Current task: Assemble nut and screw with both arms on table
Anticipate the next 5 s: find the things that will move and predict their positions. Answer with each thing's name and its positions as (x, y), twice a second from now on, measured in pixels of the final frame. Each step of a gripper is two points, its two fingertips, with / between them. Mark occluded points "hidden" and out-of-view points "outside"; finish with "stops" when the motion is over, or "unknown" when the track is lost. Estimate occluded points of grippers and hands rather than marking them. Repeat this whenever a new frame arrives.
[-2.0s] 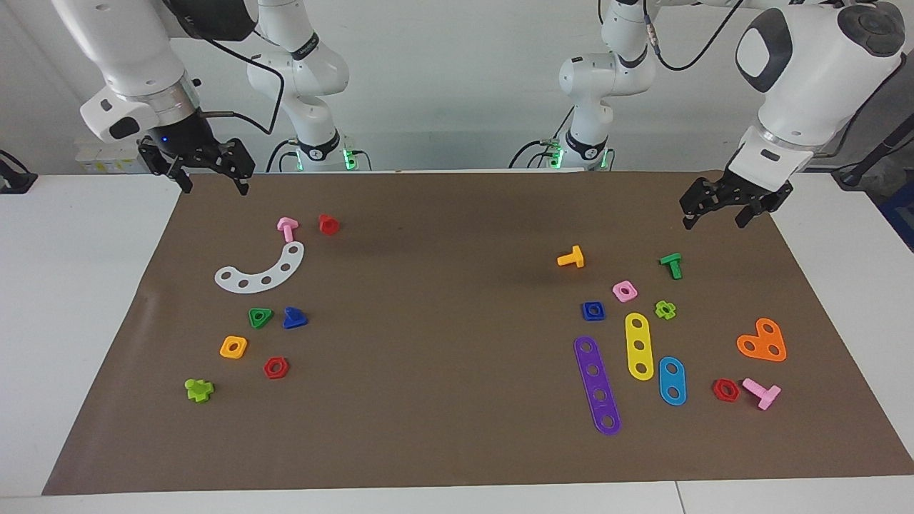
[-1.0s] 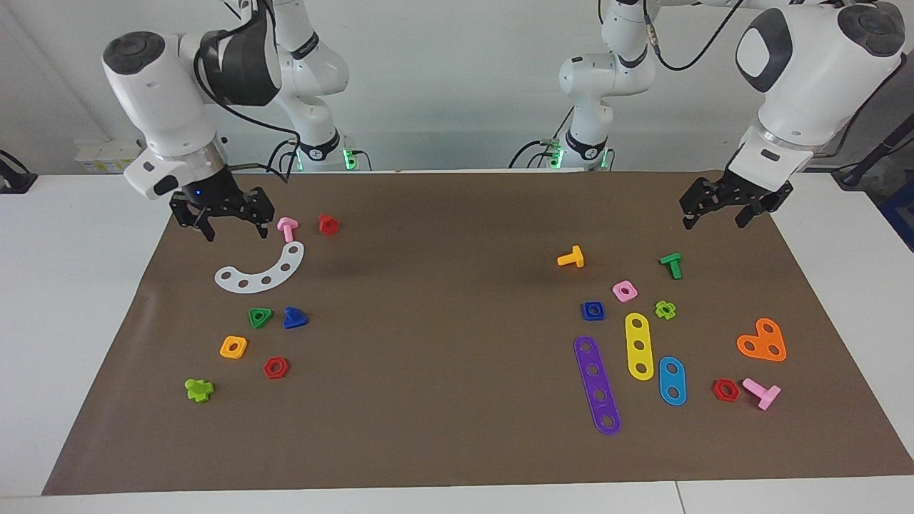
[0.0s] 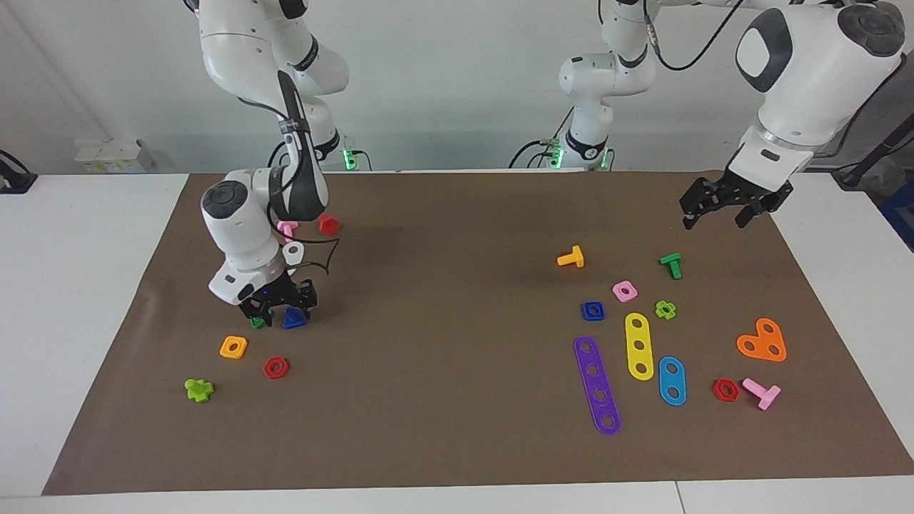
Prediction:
blue triangular-head screw: (294, 318) (294, 318) (293, 318) (291, 318) (331, 316) (403, 316) (458, 323) (472, 319) stops
robot's left gripper: (691, 224)/(740, 222) (691, 224)/(739, 222) (690, 222)/(739, 220) (691, 221)/(740, 219) (686, 222)/(735, 220) (654, 247)/(698, 247) (617, 287)/(656, 284) (592, 317)/(623, 313) (583, 315)/(611, 312) (577, 312)/(603, 309) (582, 315)/(609, 314)
robot's right gripper: (269, 323)/(307, 316) (278, 321)/(302, 316) (282, 319)/(300, 316) (287, 318)/(295, 317) (295, 312)/(304, 311) (394, 314)/(403, 314) (456, 325)/(464, 326) (472, 319)/(480, 320) (466, 316)/(480, 318) (432, 300)/(473, 308) (270, 268)/(318, 278)

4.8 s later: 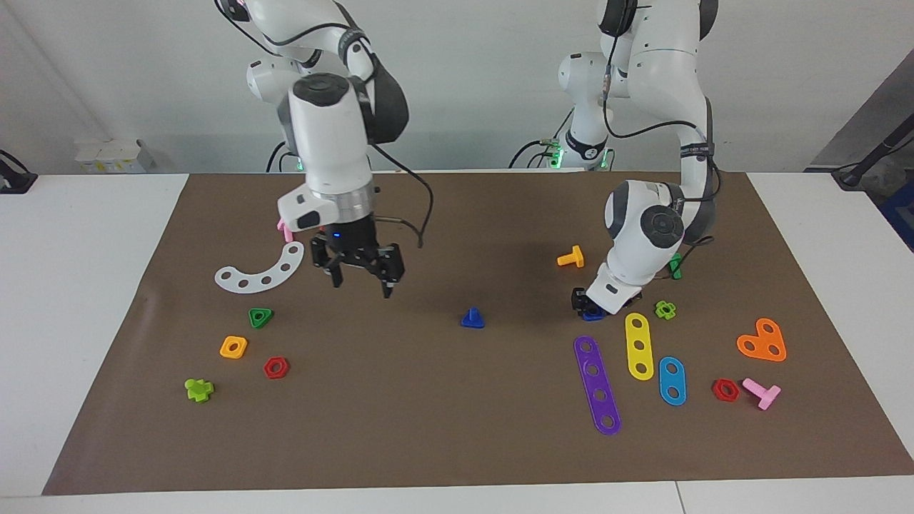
blue square nut: (593, 310) (593, 310) (593, 310) (593, 312) (579, 316) (522, 311) (470, 306) (471, 308) (473, 309) stops
robot's left gripper: (580, 312)/(606, 311) (581, 314)/(608, 314) (579, 311)/(605, 311) (582, 312)/(602, 312) (579, 319)/(599, 319) (509, 310)/(529, 311) (458, 306)/(478, 309) (460, 306)/(480, 308) (462, 307)/(481, 309) stops
robot's right gripper: (343, 285)/(389, 295) (216, 225)/(266, 233) (203, 206)/(252, 212) (201, 201)/(250, 207) stops

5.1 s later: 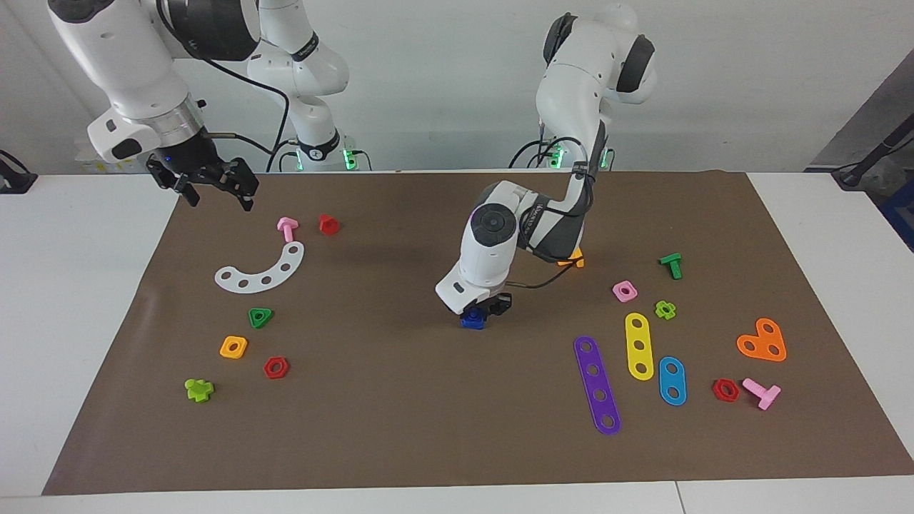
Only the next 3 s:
robot's left gripper: (463, 315)/(483, 317) (456, 315)/(496, 318) (584, 327)/(627, 321) (666, 290)/(709, 288) (669, 217)/(714, 216) (672, 200)/(719, 199) (671, 200)/(720, 199)

